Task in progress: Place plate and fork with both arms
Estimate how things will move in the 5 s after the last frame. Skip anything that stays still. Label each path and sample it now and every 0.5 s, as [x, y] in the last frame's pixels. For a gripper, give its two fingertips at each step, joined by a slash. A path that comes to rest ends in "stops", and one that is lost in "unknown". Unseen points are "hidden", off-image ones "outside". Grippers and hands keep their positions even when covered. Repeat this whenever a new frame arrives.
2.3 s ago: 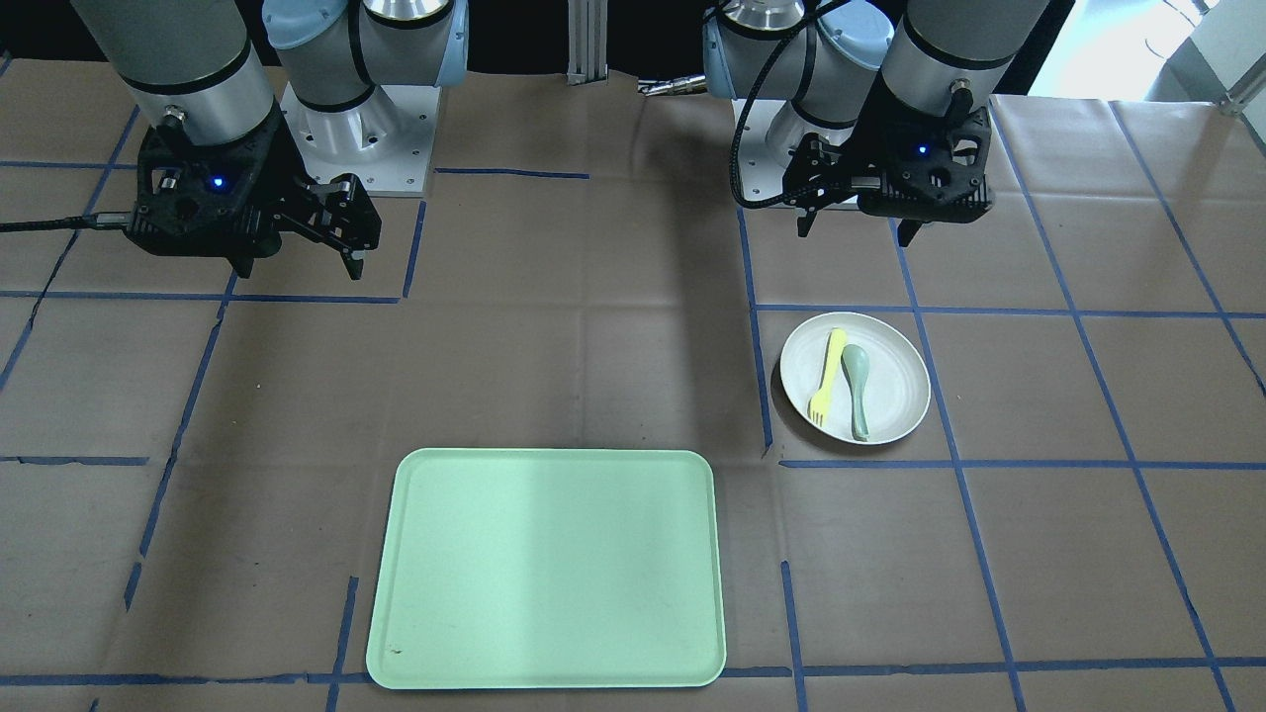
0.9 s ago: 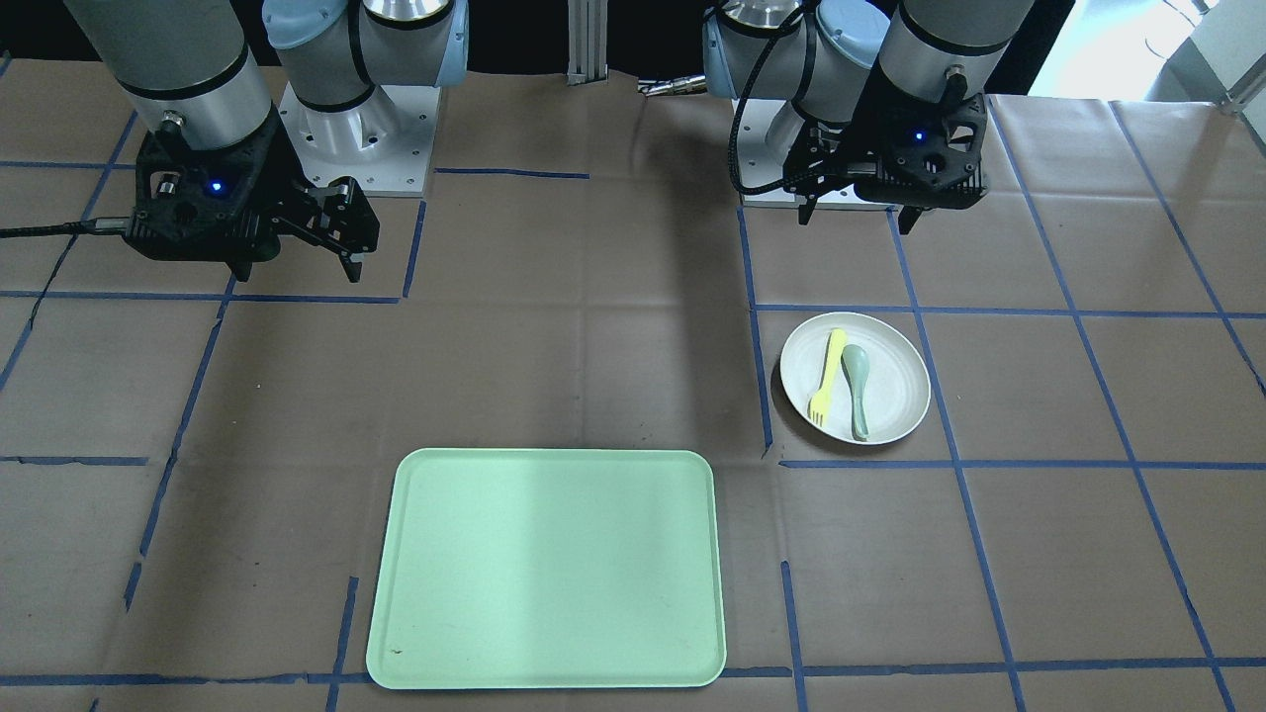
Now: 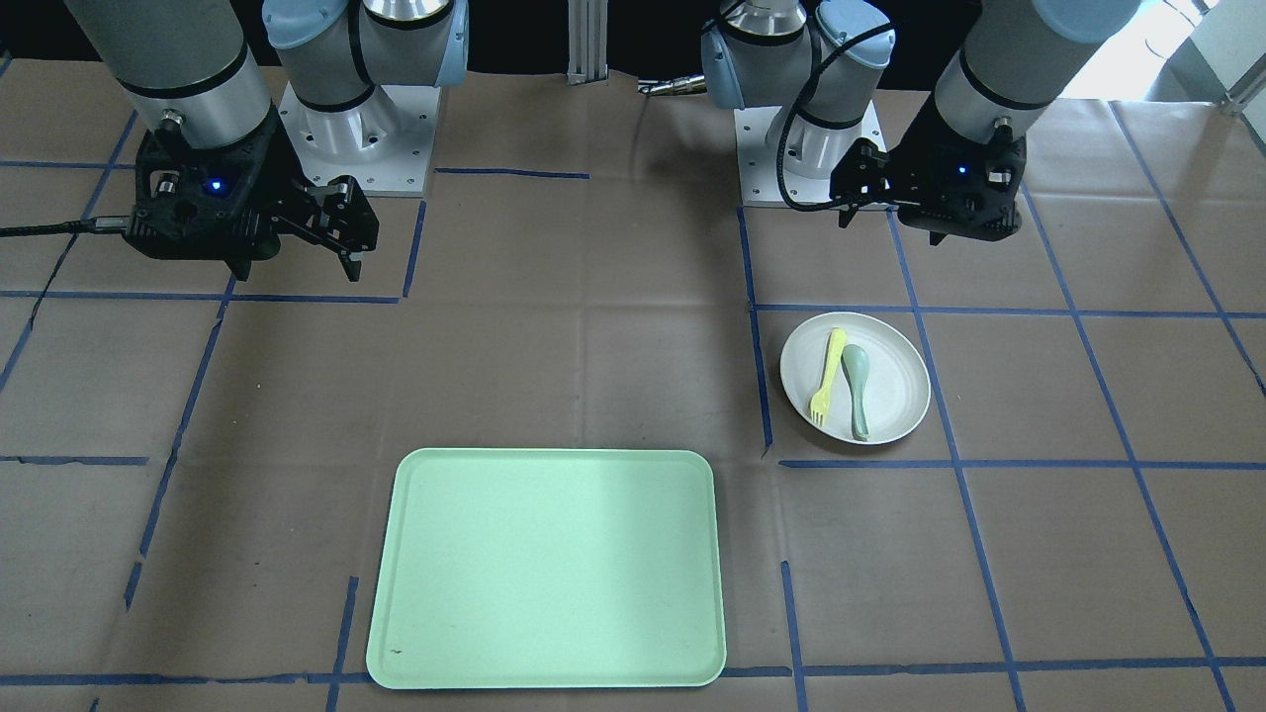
white round plate: [855, 378] [855, 378] [855, 378] [855, 378] [855, 378] [853, 377] [849, 375] [826, 385] [766, 420] [706, 454] [642, 488]
yellow plastic fork: [827, 378] [827, 378] [827, 378] [827, 378] [827, 378] [826, 377] [826, 376] [805, 388] [745, 425] [686, 462] [623, 498]
grey-green spoon: [857, 388] [857, 388] [857, 388] [857, 388] [857, 388] [856, 387] [855, 385] [834, 395] [776, 427] [717, 459] [655, 491]
robot's left gripper: [927, 239]/[845, 223] [979, 296]/[910, 270] [953, 375]/[897, 345] [957, 392]/[907, 363] [938, 400]/[893, 372] [922, 396]/[899, 381] [913, 391]/[911, 390] [905, 392]/[903, 391] [859, 403]/[857, 403] [790, 442]/[788, 442] [712, 466]/[710, 466]

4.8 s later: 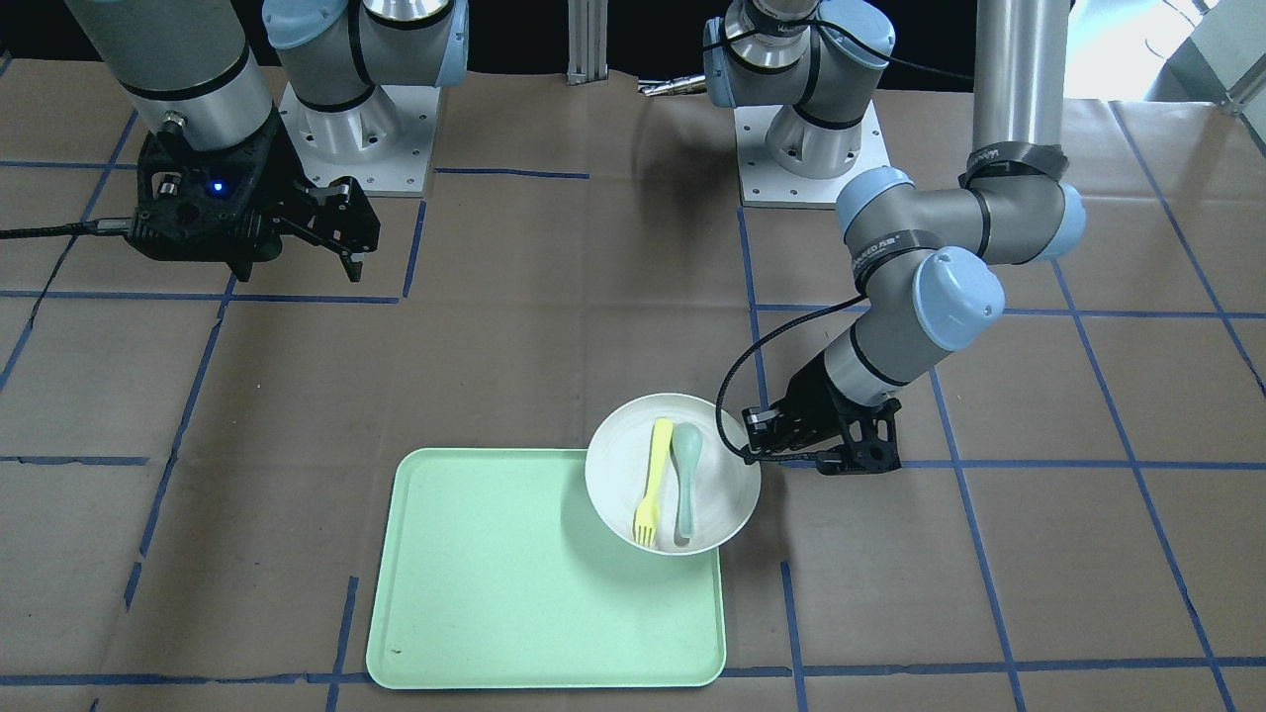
white round plate: [672, 473] [604, 508] [554, 536] [552, 544] [551, 553] stops
yellow plastic fork: [653, 483] [586, 517] [536, 544] [534, 552] [533, 560] stops
grey-green spoon: [684, 477] [618, 510] [570, 536] [569, 543] [568, 551] stops
robot's left gripper: [748, 456]/[746, 456] [670, 482]/[667, 483] [632, 505]/[629, 506] [628, 520]/[626, 521] [629, 523]/[625, 524] [654, 508]/[605, 514] [714, 452]/[641, 451] [818, 331]/[736, 324] [883, 213]/[796, 204] [901, 152]/[814, 145] [905, 143]/[817, 136]
robot's right gripper: [355, 278]/[254, 278] [355, 279]/[254, 278] [355, 279]/[254, 278] [355, 278]/[254, 278] [355, 279]/[254, 278] [355, 279]/[254, 279] [355, 278]/[254, 278] [355, 291]/[253, 290] [372, 335]/[271, 336] [443, 398]/[346, 398] [514, 457]/[419, 457]

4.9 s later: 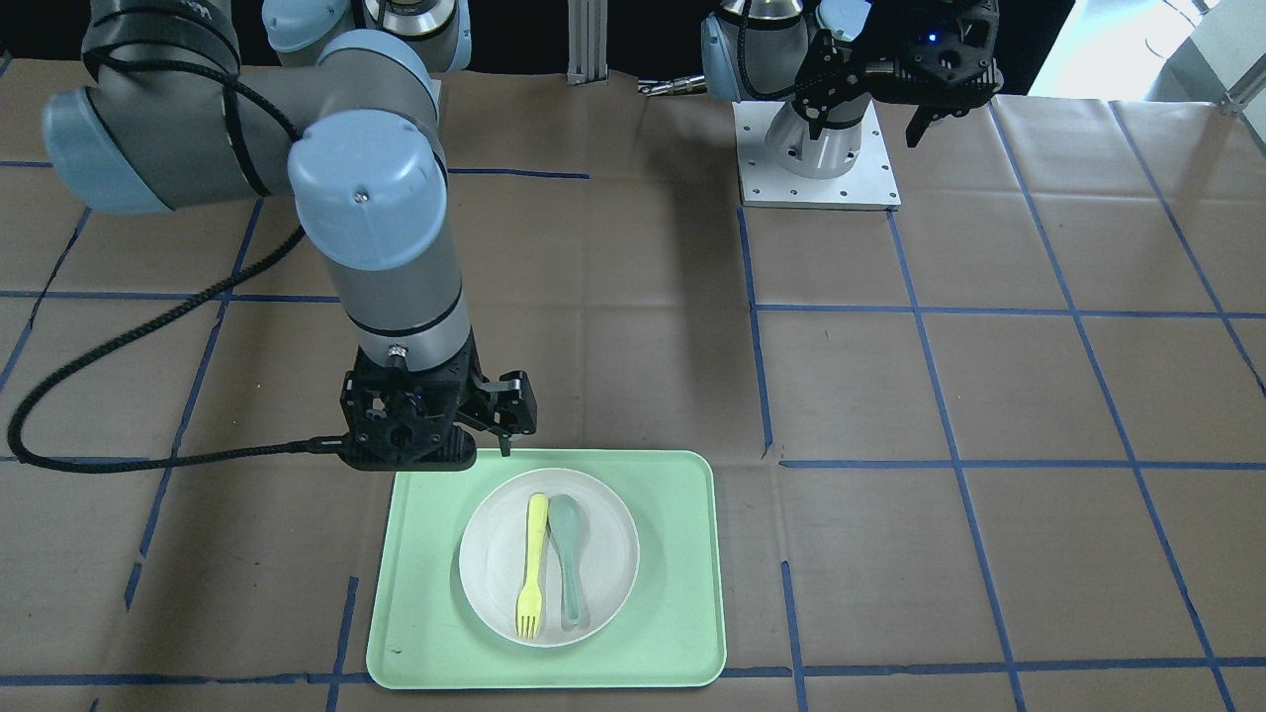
robot's left gripper: [904, 144]/[817, 137] [909, 144]/[821, 138] [912, 150]/[824, 144] [913, 150]/[825, 143] [910, 154]/[822, 148] [909, 161]/[821, 155] [903, 184]/[815, 178] [889, 188]/[799, 181] stops
robot's right gripper: [503, 449]/[407, 449] [535, 483]/[443, 484] [543, 512]/[456, 511] [551, 533]/[472, 531] [546, 543]/[492, 542] [544, 551]/[503, 550] [550, 555]/[511, 554] [546, 558]/[514, 557] [542, 559]/[519, 558] stops

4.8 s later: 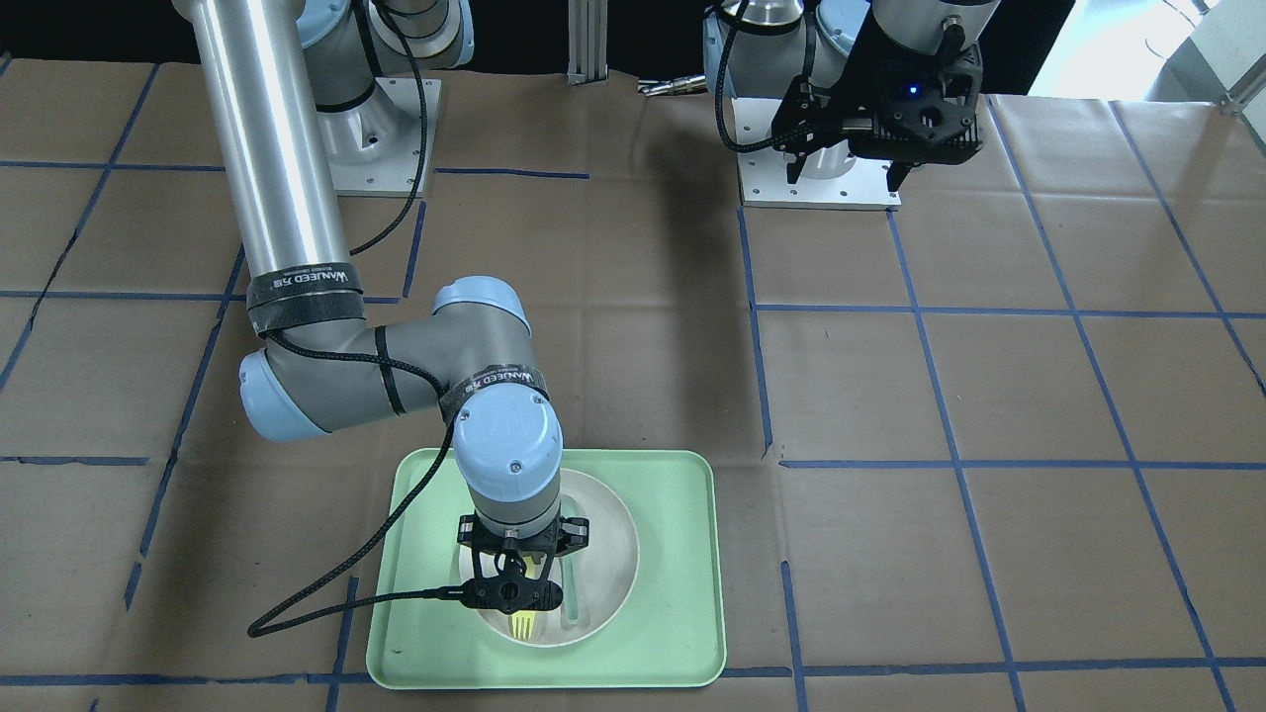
yellow plastic fork: [526, 568] [508, 563] [485, 560] [450, 560] [415, 560] stops
robot's right gripper: [538, 560]/[523, 560] [535, 554]/[520, 553] [495, 546]/[479, 545] [434, 539]/[419, 539] [425, 551]/[410, 551] [429, 555]/[415, 555] [439, 555]/[388, 553] [434, 517]/[348, 513] [365, 411]/[271, 409] [331, 277]/[230, 271] [338, 254]/[235, 249]

